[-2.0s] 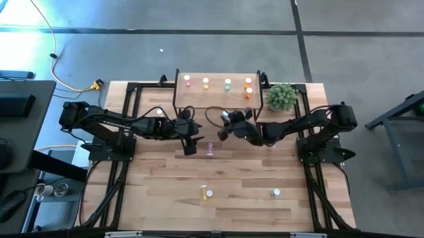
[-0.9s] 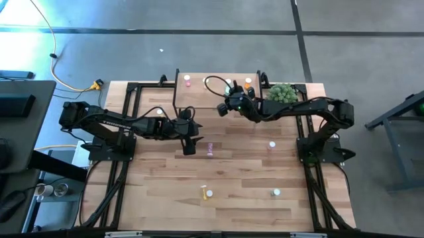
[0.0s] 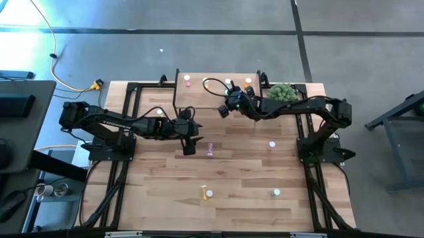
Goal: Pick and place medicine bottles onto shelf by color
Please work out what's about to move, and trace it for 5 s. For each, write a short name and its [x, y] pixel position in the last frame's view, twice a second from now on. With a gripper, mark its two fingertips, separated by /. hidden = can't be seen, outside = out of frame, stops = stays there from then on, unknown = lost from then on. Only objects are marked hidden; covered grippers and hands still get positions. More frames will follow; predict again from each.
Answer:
robot's right gripper: [225, 97]/[228, 95] [225, 97]/[228, 95] [225, 96]/[229, 93] [225, 98]/[230, 95] [225, 100]/[230, 97] [226, 102]/[231, 99] [227, 101]/[232, 98] [228, 102]/[233, 100] [229, 105]/[234, 102] [234, 105]/[239, 102] [244, 90]/[249, 87]

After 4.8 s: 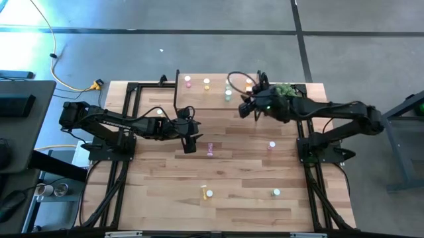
robot's left gripper: [201, 124]/[203, 134] [193, 125]/[195, 134] [170, 125]/[174, 134] [159, 128]/[165, 136] [156, 125]/[162, 130] [155, 121]/[162, 127] [153, 121]/[161, 124] [153, 116]/[161, 118] [154, 113]/[162, 116] [154, 114]/[162, 116] [158, 115]/[165, 118]
robot's right gripper: [241, 95]/[246, 92] [240, 96]/[245, 92] [237, 113]/[241, 108] [232, 128]/[235, 123] [230, 129]/[233, 124] [232, 119]/[235, 113] [235, 108]/[239, 103] [237, 97]/[242, 93] [236, 94]/[241, 90] stops

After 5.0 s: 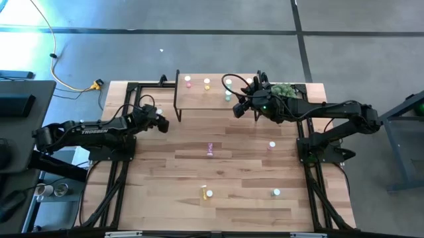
yellow medicine bottle with white cap: [160, 114] [160, 114] [160, 114] [160, 114] [160, 114] [162, 112] [164, 108] [167, 105] [177, 116] [188, 134] [192, 141]
robot's left gripper: [158, 115]/[165, 118] [157, 114]/[165, 117] [159, 115]/[166, 117] [161, 115]/[165, 117] [161, 116]/[165, 118] [160, 116]/[163, 117] [156, 103]/[159, 105] [163, 98]/[166, 101] [182, 118]/[183, 123] [191, 136]/[192, 140] [193, 143]/[194, 147]
robot's right gripper: [236, 93]/[241, 89] [236, 93]/[241, 89] [236, 93]/[241, 89] [235, 93]/[240, 89] [235, 93]/[240, 90] [234, 96]/[239, 92] [235, 97]/[239, 93] [231, 104]/[235, 100] [221, 118]/[222, 113] [211, 129]/[211, 122] [203, 140]/[203, 131]

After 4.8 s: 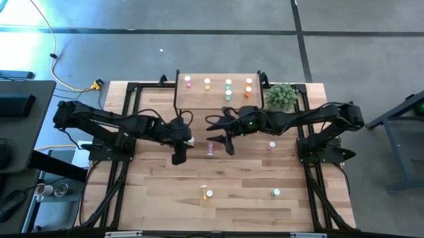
yellow medicine bottle with white cap: [191, 141] [192, 140] [192, 140] hidden hidden hidden hidden hidden hidden [199, 129] [204, 115]
robot's left gripper: [193, 142]/[193, 146] [193, 143]/[194, 147] [197, 139]/[198, 143] [200, 135]/[200, 140] [196, 136]/[197, 140] [194, 137]/[195, 142] [196, 138]/[196, 142] [196, 136]/[197, 140] [196, 136]/[197, 141] [196, 130]/[197, 140] [193, 124]/[195, 134]
robot's right gripper: [207, 138]/[206, 130] [198, 140]/[198, 131] [195, 141]/[194, 132] [195, 140]/[195, 131] [195, 138]/[195, 128] [193, 140]/[193, 131] [193, 139]/[192, 130] [194, 138]/[193, 132] [194, 138]/[194, 133] [197, 133]/[197, 127] [205, 109]/[206, 103]

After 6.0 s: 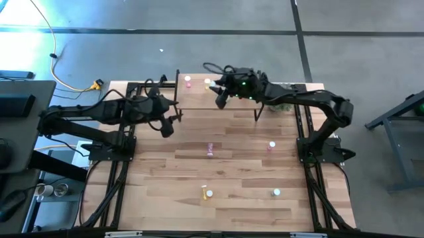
yellow medicine bottle with white cap: [213, 87] [210, 89] [209, 90] [207, 94] stops
robot's right gripper: [210, 87]/[212, 83] [207, 90]/[210, 86] [206, 92]/[208, 87] [206, 96]/[208, 91] [207, 97]/[209, 92] [207, 97]/[209, 92] [206, 97]/[209, 92] [206, 98]/[209, 92] [206, 95]/[209, 89] [206, 93]/[209, 87] [213, 98]/[216, 92]

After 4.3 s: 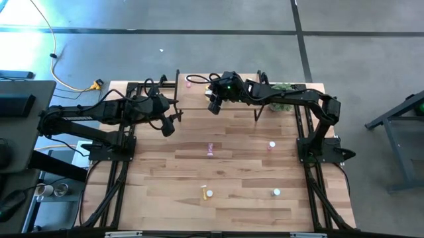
robot's left gripper: [179, 102]/[183, 112] [178, 103]/[182, 113] [178, 104]/[182, 114] [179, 106]/[182, 117] [181, 120]/[183, 130] [180, 130]/[181, 141] [181, 141]/[182, 152] [179, 154]/[180, 165] stops
robot's right gripper: [205, 95]/[208, 89] [211, 94]/[214, 88] [220, 110]/[222, 103] [229, 136]/[230, 128] [230, 157]/[229, 150] [228, 167]/[228, 160] [220, 178]/[219, 168] [215, 195]/[212, 185] [211, 200]/[208, 190] stops

